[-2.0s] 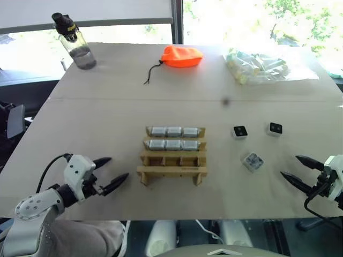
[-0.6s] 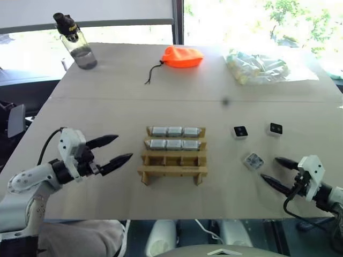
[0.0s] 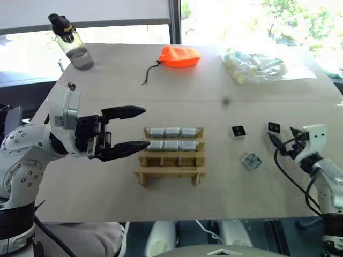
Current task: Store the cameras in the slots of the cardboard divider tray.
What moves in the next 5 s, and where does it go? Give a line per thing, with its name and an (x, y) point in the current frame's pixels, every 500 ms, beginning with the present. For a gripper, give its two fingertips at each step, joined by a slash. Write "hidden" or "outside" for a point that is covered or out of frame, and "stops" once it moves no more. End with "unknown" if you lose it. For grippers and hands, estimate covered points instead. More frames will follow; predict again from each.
small silver camera with black face: (273, 129) (272, 128) (272, 127) (238, 121) (195, 138) (191, 134) (187, 130) (184, 127) (165, 142) (158, 152) (156, 160)
left gripper: (146, 110)/(151, 143) (148, 116)/(150, 151) (148, 118)/(148, 153) (157, 111)/(166, 133) (177, 115)/(182, 134) (179, 118)/(182, 132) (182, 121)/(182, 130) (180, 120)/(180, 128) (160, 135)/(159, 146) (153, 145)/(152, 157) (151, 153)/(150, 164)
right gripper: (290, 127)/(269, 133) (281, 129)/(261, 129) (278, 128)/(265, 128) (244, 115)/(231, 127) (189, 129)/(196, 141) (185, 125)/(192, 137) (180, 122)/(188, 133) (186, 116)/(194, 140) (246, 149)/(247, 177) (274, 164)/(276, 195) (278, 169)/(281, 205)

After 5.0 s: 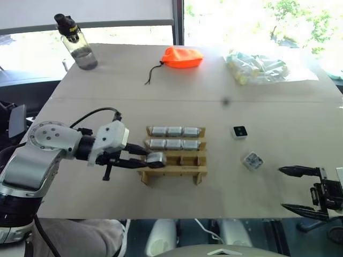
small silver camera with black face: (156, 160) (148, 157) (153, 159) (155, 160) stops
small silver camera: (253, 162) (253, 162) (253, 162) (253, 162) (253, 162) (253, 162) (252, 162) (250, 161) (239, 154) (227, 146) (230, 147)
left gripper: (151, 153)/(150, 164) (146, 151)/(142, 161) (150, 152)/(148, 163) (153, 152)/(151, 166) (154, 142)/(153, 169) (154, 127)/(155, 155) (157, 129)/(158, 157) (156, 130)/(157, 158) (168, 131)/(169, 160) (187, 133)/(188, 161) (188, 132)/(191, 158)
right gripper: (278, 169)/(281, 205) (278, 167)/(280, 203) (277, 166)/(280, 202) (281, 168)/(282, 204) (282, 166)/(281, 199) (278, 156)/(269, 179) (266, 159)/(250, 175) (259, 154)/(244, 168) (245, 149)/(235, 161) (233, 137)/(225, 154) (238, 137)/(230, 157)

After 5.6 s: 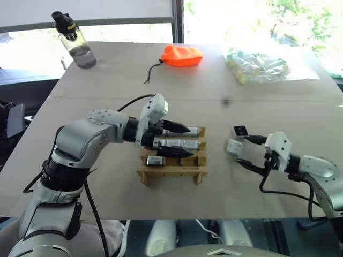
small silver camera: (234, 148) (235, 146) (226, 140) (203, 136) (199, 136) (197, 135) (193, 138) (184, 145) (181, 150) (177, 152) (174, 155)
left gripper: (190, 131)/(193, 154) (189, 130)/(192, 153) (190, 129)/(193, 151) (194, 124)/(197, 144) (194, 124)/(197, 142) (193, 127)/(196, 135) (189, 129)/(192, 139) (180, 135)/(183, 147) (177, 141)/(180, 153) (174, 144)/(176, 155) (170, 146)/(173, 157)
right gripper: (244, 137)/(235, 159) (240, 138)/(231, 157) (230, 132)/(226, 147) (204, 125)/(207, 140) (199, 125)/(203, 139) (199, 125)/(204, 141) (218, 131)/(221, 158) (250, 160)/(250, 190) (258, 162)/(261, 194) (257, 160)/(260, 192) (256, 158)/(259, 190)

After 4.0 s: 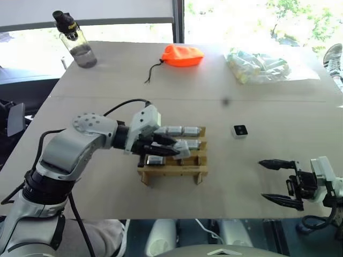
small silver camera: (181, 150) (177, 152) (174, 155) (171, 156) (171, 155) (170, 156) (170, 159) (170, 162) stops
left gripper: (177, 141)/(180, 153) (174, 144)/(176, 155) (170, 146)/(173, 157) (168, 147)/(170, 158) (167, 146)/(169, 157) (166, 148)/(168, 159) (168, 152)/(170, 162) (168, 154)/(169, 165) (170, 152)/(170, 169) (171, 143)/(169, 170) (168, 133)/(168, 161)
right gripper: (258, 162)/(261, 194) (257, 160)/(260, 192) (256, 158)/(259, 190) (255, 156)/(258, 188) (255, 155)/(258, 187) (256, 156)/(258, 187) (258, 156)/(260, 187) (258, 156)/(260, 188) (257, 154)/(260, 186) (259, 154)/(261, 185) (264, 147)/(260, 171)

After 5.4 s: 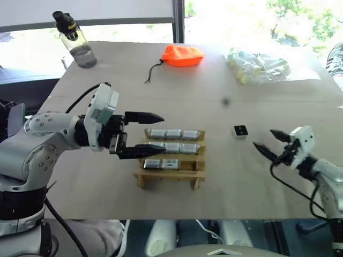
small silver camera with black face: (240, 132) (240, 132) (236, 131) (236, 131) (221, 139) (203, 140) (195, 135) (195, 134) (193, 140) (191, 147) (188, 154)
left gripper: (165, 119)/(166, 149) (156, 124)/(160, 152) (152, 121)/(156, 150) (153, 112)/(161, 140) (175, 119)/(180, 146) (193, 123)/(196, 145) (190, 123)/(195, 143) (188, 127)/(191, 137) (187, 133)/(189, 143) (185, 141)/(186, 152) (183, 149)/(184, 160)
right gripper: (270, 130)/(253, 142) (251, 134)/(230, 139) (244, 134)/(228, 132) (242, 131)/(230, 135) (222, 130)/(219, 146) (199, 129)/(205, 146) (191, 126)/(198, 140) (191, 124)/(198, 139) (208, 133)/(213, 154) (228, 145)/(231, 173) (248, 156)/(250, 191)

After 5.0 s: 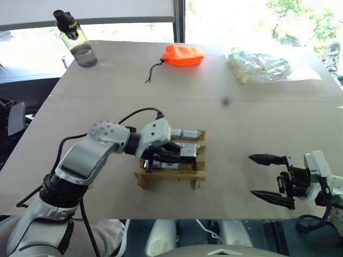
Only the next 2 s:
small silver camera with black face: (188, 154) (188, 159) (188, 163) stops
left gripper: (183, 149)/(184, 160) (183, 154)/(184, 164) (183, 157)/(183, 168) (182, 147)/(182, 175) (121, 154)/(133, 172)
right gripper: (248, 156)/(250, 191) (249, 157)/(249, 191) (250, 158)/(249, 193) (251, 160)/(250, 194) (264, 161)/(260, 190)

